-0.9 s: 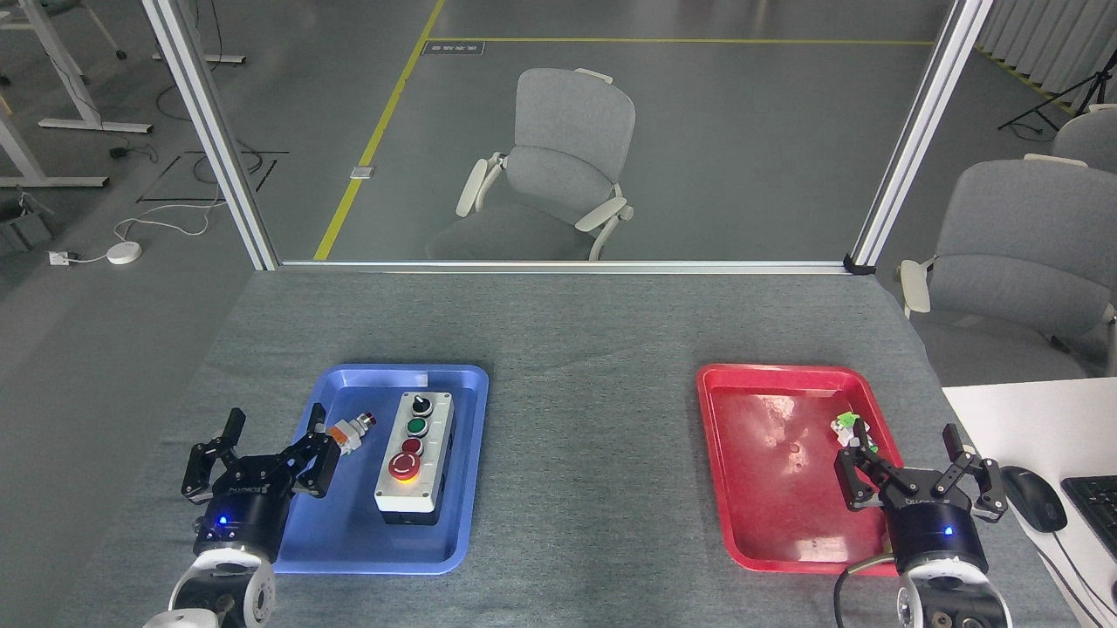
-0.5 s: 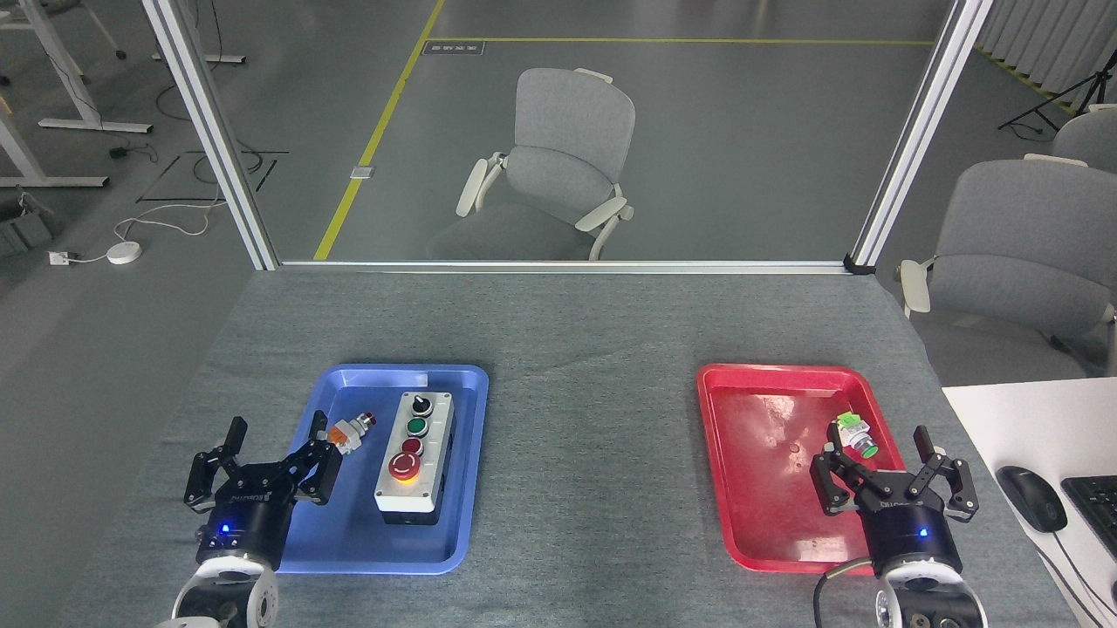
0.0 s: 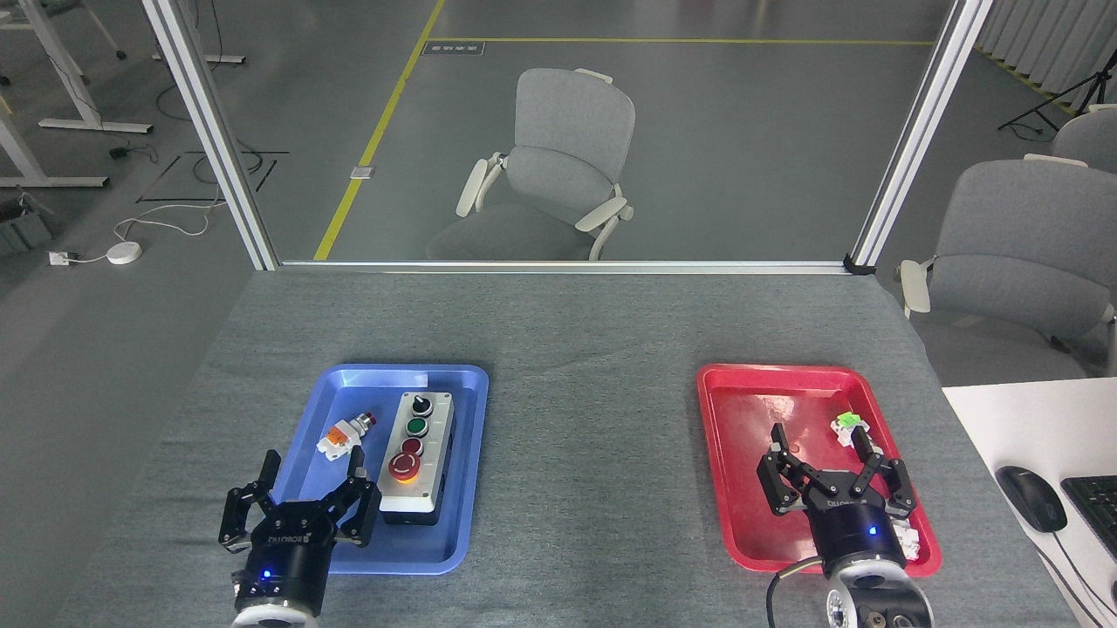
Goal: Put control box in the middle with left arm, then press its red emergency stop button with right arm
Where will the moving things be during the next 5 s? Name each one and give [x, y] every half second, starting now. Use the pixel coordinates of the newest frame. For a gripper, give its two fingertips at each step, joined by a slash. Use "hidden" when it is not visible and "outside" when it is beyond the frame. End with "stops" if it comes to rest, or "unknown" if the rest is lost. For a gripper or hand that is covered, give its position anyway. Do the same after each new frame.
grey control box with buttons: [414, 457] [414, 457] [414, 457] [414, 456] [414, 455] [419, 452] [425, 445] [429, 392] [526, 382] [607, 438] [612, 446]
robot's left gripper: [268, 451]/[344, 445] [356, 464]/[428, 461] [357, 467]/[427, 465] [358, 469]/[427, 467] [368, 477]/[435, 475] [381, 468]/[444, 467] [421, 465]/[421, 465] [411, 403]/[411, 403] [528, 403]/[528, 403] [601, 464]/[601, 464] [600, 458]/[600, 458]
robot's right gripper: [852, 430]/[779, 429] [824, 428]/[754, 430] stops

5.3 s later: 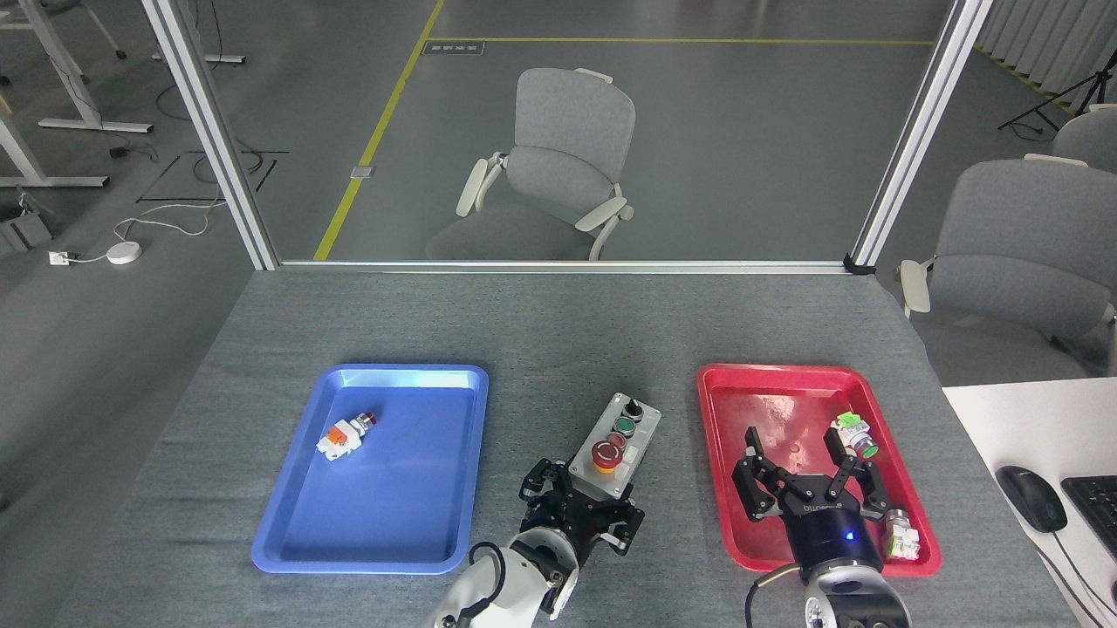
grey control box with buttons: [616, 452] [621, 472] stops
robot's left gripper: [598, 466]/[605, 470] [576, 482]/[634, 511] [519, 495]/[580, 523] [353, 425]/[419, 435] [259, 385]/[329, 381] [214, 396]/[286, 384] [211, 396]/[283, 384] [285, 427]/[351, 413] [295, 445]/[360, 429] stops
robot's right gripper: [822, 431]/[752, 432] [824, 435]/[755, 435] [825, 439]/[759, 438] [768, 444]/[755, 445] [689, 460]/[689, 460] [624, 469]/[624, 469] [620, 490]/[620, 490] [641, 458]/[639, 458] [815, 456]/[745, 455] [895, 462]/[821, 452] [870, 463]/[797, 457]

